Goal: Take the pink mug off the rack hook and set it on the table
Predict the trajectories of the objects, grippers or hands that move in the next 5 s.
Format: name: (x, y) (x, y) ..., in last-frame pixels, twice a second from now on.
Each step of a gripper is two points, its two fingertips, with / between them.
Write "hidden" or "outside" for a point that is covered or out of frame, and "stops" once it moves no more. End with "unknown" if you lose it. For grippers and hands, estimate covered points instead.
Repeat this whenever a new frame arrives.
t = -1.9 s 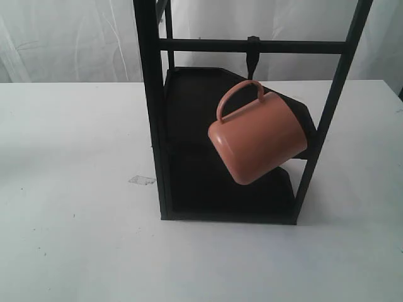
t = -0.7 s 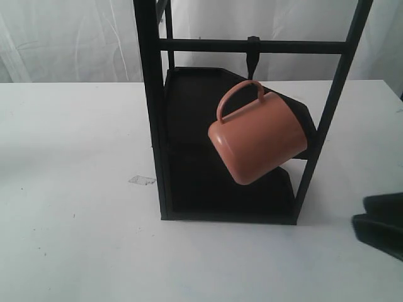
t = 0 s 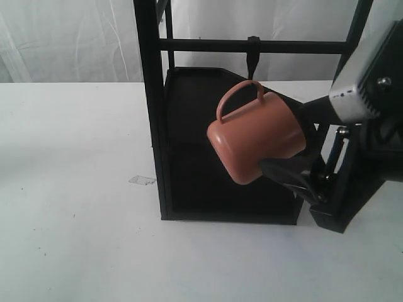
pink mug: (256, 135) (254, 136) (252, 135) (249, 134) (248, 134) (247, 136) (245, 132) (243, 125) (250, 185) (280, 238) (338, 247)
robot's right gripper: (265, 166)/(302, 114) (256, 175)/(288, 125) (236, 185)/(265, 135) (218, 173)/(248, 133) (212, 168)/(242, 132) (214, 166)/(233, 143) (219, 156)/(226, 147) (219, 144)/(225, 136) (193, 186)/(197, 175) (274, 271)/(278, 261) (312, 275)/(318, 266)

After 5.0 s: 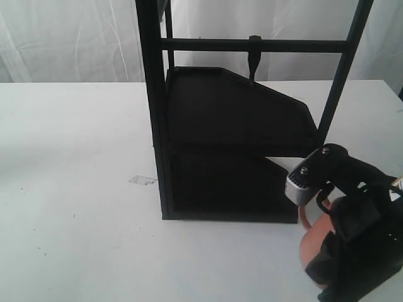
pink mug: (338, 247) (356, 249) (394, 211) (375, 174) (366, 165) (367, 167) (357, 167) (339, 166) (328, 165) (331, 165) (334, 165)
robot's right gripper: (312, 275)/(318, 266) (324, 264)/(332, 257) (365, 218)/(374, 214) (349, 169)/(358, 168) (334, 168)/(342, 168) (335, 171)/(343, 171) (327, 170)/(334, 170) (315, 174)/(322, 173) (297, 174)/(303, 172) (301, 176)/(308, 174) (308, 178)/(315, 176)

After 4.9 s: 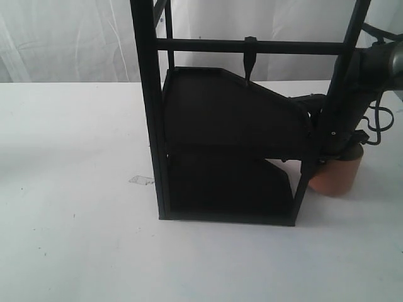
black shelf rack with hook: (236, 117) (236, 117) (236, 117) (236, 117) (235, 118) (231, 120) (227, 122) stops
robot's right gripper: (308, 177)/(315, 175) (307, 179)/(314, 177) (296, 175)/(322, 170) (305, 174)/(331, 167) (309, 169)/(334, 160) (313, 172)/(335, 160) (315, 173)/(335, 159) (321, 172)/(339, 156) (326, 158)/(345, 141) (361, 135)/(377, 126) (386, 128)/(386, 128)

